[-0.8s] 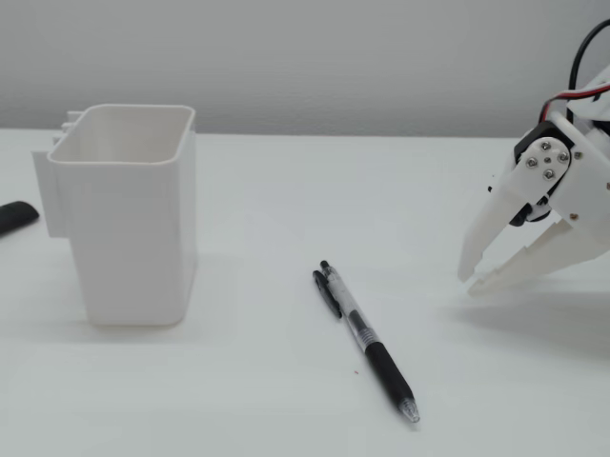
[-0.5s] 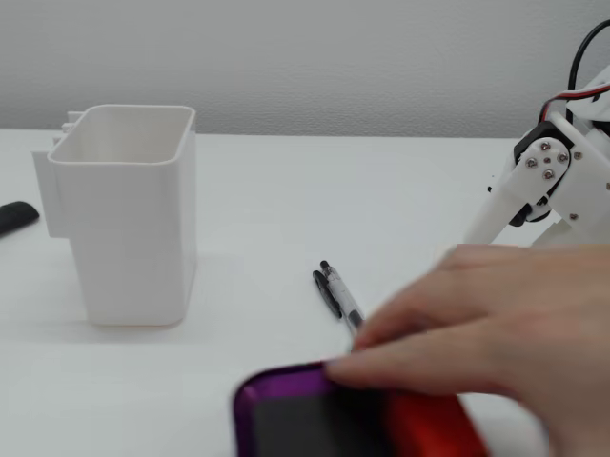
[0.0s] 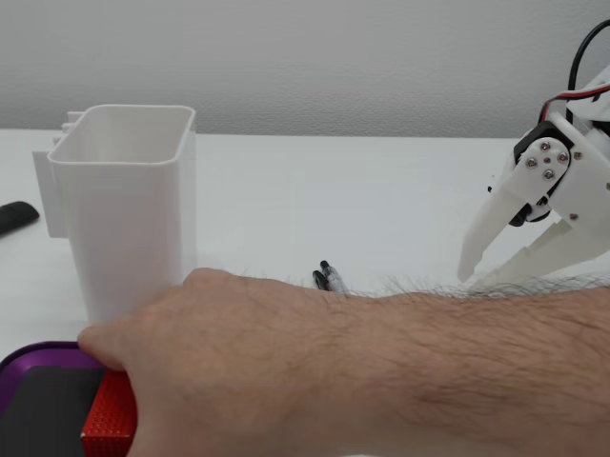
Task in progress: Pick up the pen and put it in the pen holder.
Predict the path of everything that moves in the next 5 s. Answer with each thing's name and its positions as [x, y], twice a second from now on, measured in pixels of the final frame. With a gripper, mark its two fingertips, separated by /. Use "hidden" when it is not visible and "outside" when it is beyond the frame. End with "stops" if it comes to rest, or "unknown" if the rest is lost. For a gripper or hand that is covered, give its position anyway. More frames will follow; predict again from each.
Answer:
black and clear pen: [366, 340] [366, 340] [366, 340] [366, 340] [366, 340] [366, 340] [366, 340] [371, 316] [394, 196] [387, 97] [260, 80]
white robot gripper: [462, 279]/[470, 292] [462, 279]/[470, 292] [454, 268]/[462, 281] [447, 258]/[454, 271] [429, 249]/[449, 261] [372, 266]/[439, 275] [317, 340]/[382, 336] [323, 302]/[376, 300] [358, 177]/[396, 180] [362, 72]/[386, 77] [242, 41]/[256, 49]

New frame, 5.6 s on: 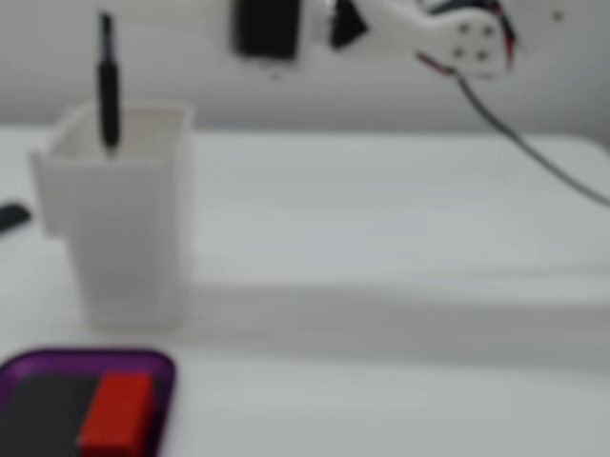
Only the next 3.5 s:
black and clear pen: [108, 61] [92, 88] [67, 162] stops
white robot gripper: [98, 5]/[101, 16] outside outside outside outside [474, 286]/[481, 303] [480, 293]/[485, 307] [480, 293]/[485, 307]

